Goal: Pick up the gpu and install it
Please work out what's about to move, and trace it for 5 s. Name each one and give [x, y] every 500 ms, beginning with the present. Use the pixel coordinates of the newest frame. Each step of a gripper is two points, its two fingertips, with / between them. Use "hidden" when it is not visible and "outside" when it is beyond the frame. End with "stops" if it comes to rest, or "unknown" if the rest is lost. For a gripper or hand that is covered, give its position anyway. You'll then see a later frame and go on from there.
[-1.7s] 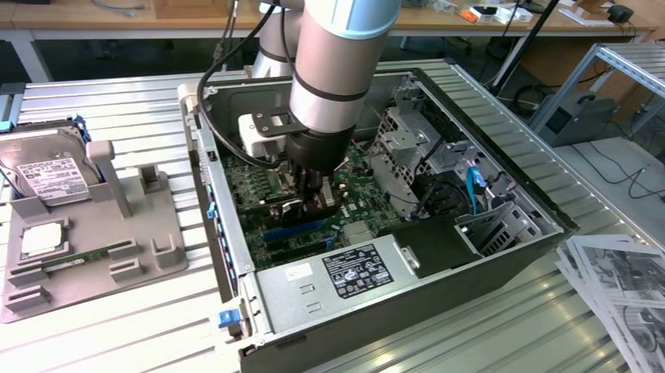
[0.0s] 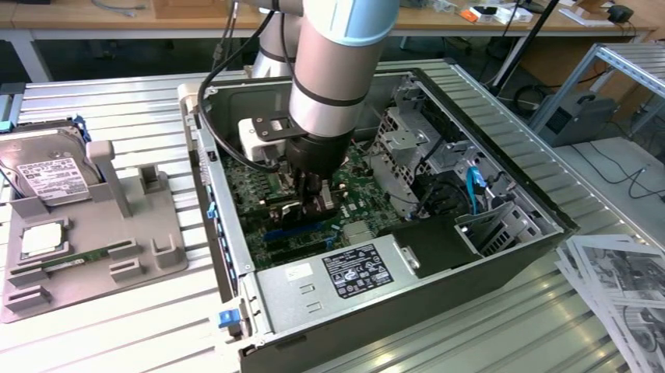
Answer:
graphics card: [289, 219] [289, 219] [289, 220] [289, 218] [289, 216] [290, 215] [292, 214] [295, 214] [298, 213] stops
gripper: [297, 206]/[301, 215] [297, 207]/[301, 216] [297, 208]/[301, 217] [297, 207]/[301, 216] [298, 204]/[302, 213] [298, 204]/[302, 213] [299, 204]/[303, 213] [303, 203]/[307, 212] [308, 202]/[312, 211] stops

